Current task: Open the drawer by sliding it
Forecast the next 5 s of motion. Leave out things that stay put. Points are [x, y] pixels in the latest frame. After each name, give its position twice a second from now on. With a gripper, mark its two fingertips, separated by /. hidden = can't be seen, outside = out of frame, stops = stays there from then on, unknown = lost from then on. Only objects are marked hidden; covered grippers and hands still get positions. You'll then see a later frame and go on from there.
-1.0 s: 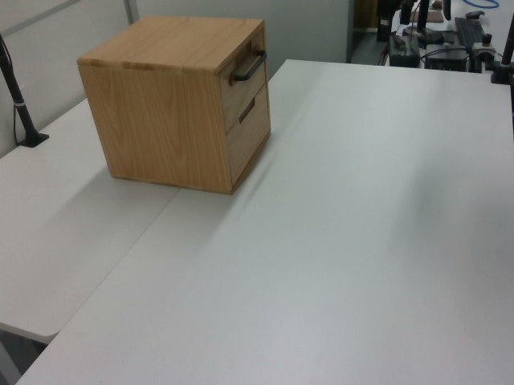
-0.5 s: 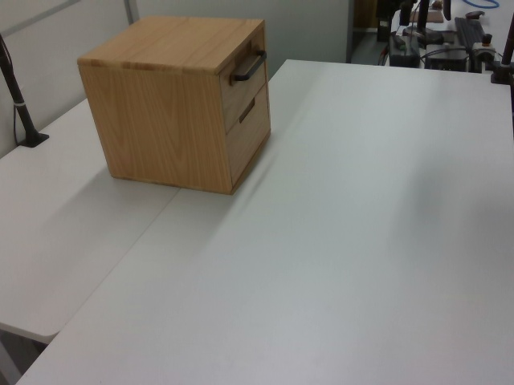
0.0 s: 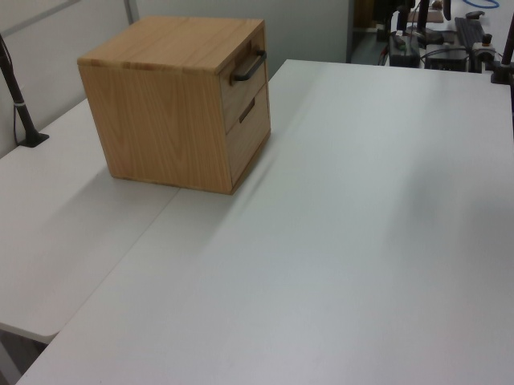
wooden drawer with black handle: [199, 75] [199, 75] [199, 75] [199, 75] [199, 75] [199, 75] [199, 75] [204, 76] [224, 77] [248, 80] [276, 83]
gripper: [401, 31]/[382, 41] [377, 33]/[346, 31] [360, 41]/[326, 31] [319, 57]/[289, 40] [285, 70]/[260, 51] [271, 74]/[250, 56] [259, 70]/[249, 61] [258, 69]/[254, 64] [287, 69]/[283, 65] [317, 70]/[312, 67] [348, 73]/[343, 70]

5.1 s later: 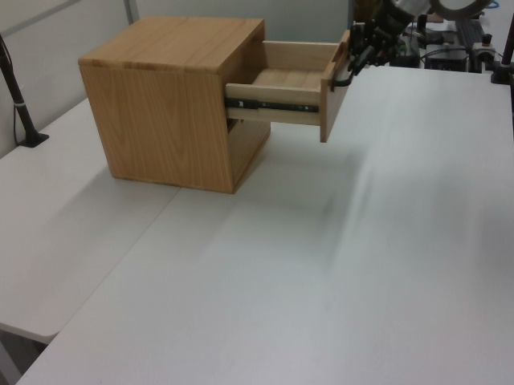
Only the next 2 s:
gripper: [354, 74]/[349, 71] [369, 75]/[351, 66] [399, 56]/[366, 46] [419, 49]/[405, 62] [401, 39]/[386, 52]

